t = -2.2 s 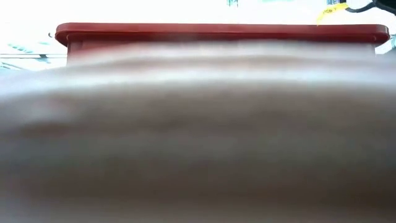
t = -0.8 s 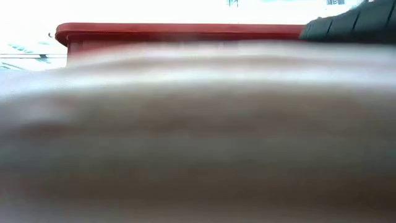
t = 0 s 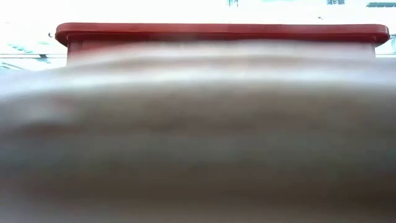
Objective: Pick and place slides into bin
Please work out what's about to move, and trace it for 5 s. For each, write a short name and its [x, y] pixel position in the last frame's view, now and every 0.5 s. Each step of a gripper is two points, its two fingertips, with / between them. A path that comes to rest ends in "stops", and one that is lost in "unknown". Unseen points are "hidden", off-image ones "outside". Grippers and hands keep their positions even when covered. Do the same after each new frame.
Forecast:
black robot gripper: outside outside [244, 40]/[260, 40] [274, 52]/[286, 52] [272, 71]/[289, 71] [273, 86]/[291, 86] [275, 96]/[294, 96] [275, 96]/[294, 96] [275, 96]/[294, 96] [272, 90]/[294, 90] [272, 89]/[296, 89]

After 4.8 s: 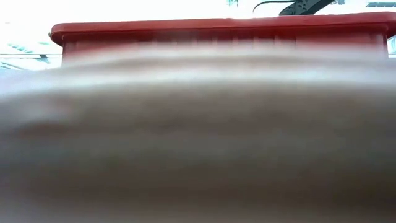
black robot gripper: [269, 84]/[294, 84] [275, 96]/[300, 96] [274, 82]/[298, 82] [273, 68]/[295, 68] [270, 46]/[288, 44] [266, 19]/[277, 15] outside outside outside outside outside

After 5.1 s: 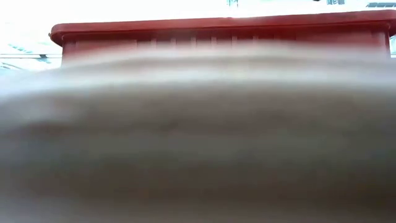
black robot gripper: outside [296, 33]/[311, 43] [292, 54]/[310, 68] [284, 82]/[305, 93] [285, 95]/[302, 100] [285, 93]/[300, 96] outside outside outside outside outside

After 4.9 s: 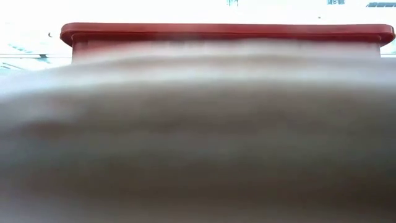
beige slide sandal: [204, 136] [204, 136] [204, 136] [204, 136] [204, 136] [204, 136] [204, 135] [204, 134] [204, 133] [183, 88] [193, 110]
black robot gripper: outside outside outside [254, 62]/[265, 67] [238, 48]/[249, 53] [275, 90]/[296, 84] [291, 100]/[322, 95] [306, 110]/[348, 106] [322, 121]/[374, 118] outside outside

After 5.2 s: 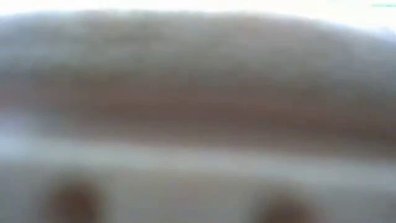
black robot gripper: outside outside outside outside outside [316, 68]/[393, 62] [316, 77]/[391, 70] [315, 87]/[390, 77] stops

